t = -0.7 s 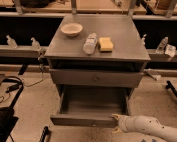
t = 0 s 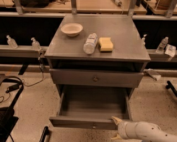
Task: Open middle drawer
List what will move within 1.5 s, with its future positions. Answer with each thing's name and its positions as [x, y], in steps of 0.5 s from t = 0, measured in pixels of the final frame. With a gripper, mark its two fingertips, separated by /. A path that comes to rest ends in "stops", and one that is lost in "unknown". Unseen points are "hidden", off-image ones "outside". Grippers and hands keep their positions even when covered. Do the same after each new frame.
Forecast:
robot gripper: [111, 117]/[111, 139] [111, 120]/[111, 141] [113, 121]/[113, 141] [114, 120]/[115, 140]

